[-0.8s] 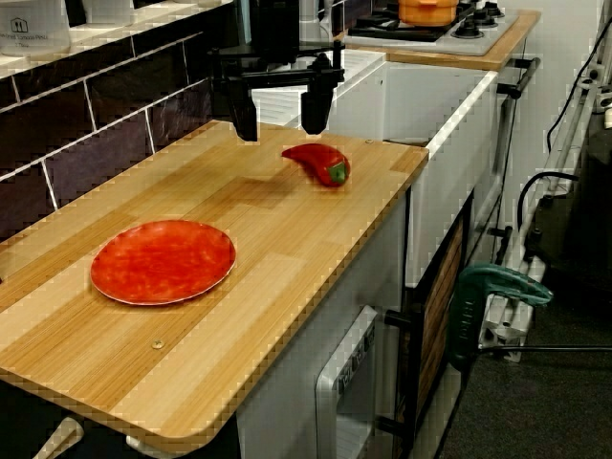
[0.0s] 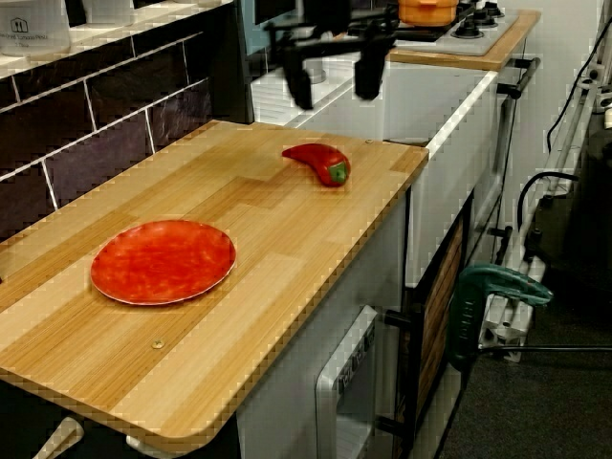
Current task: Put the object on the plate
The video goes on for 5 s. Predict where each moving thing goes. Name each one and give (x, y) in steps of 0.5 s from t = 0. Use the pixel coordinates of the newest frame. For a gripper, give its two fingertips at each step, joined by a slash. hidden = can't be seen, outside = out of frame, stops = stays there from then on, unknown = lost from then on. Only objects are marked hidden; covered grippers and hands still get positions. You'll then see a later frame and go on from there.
red toy chili pepper: (321, 162) (321, 162) (321, 162) (321, 162) (308, 151) (291, 137) (250, 136) (185, 160) (170, 210) (161, 246) (163, 252)
black robot gripper: (305, 107)/(366, 98) (303, 126)/(361, 115) (301, 145)/(355, 133) (300, 164)/(350, 151) (291, 162)/(338, 150) (281, 156)/(325, 143) (244, 161)/(288, 149) (179, 189)/(228, 177) (161, 239)/(213, 228) (138, 273)/(200, 258) (134, 272)/(200, 255)

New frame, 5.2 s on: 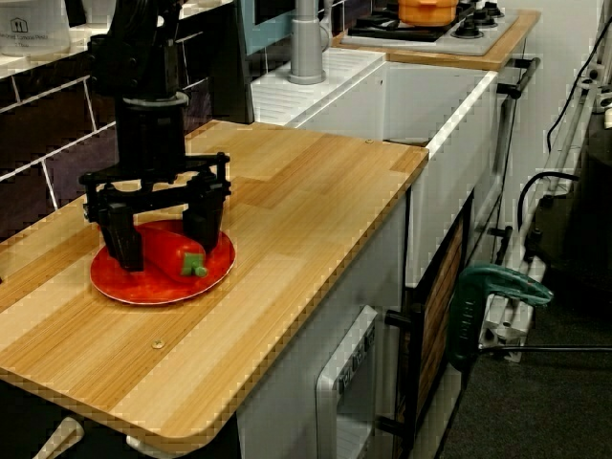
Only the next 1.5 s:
black robot gripper: (134, 269)/(202, 251) (132, 244)/(201, 223) (129, 239)/(199, 218) (126, 235)/(198, 214)

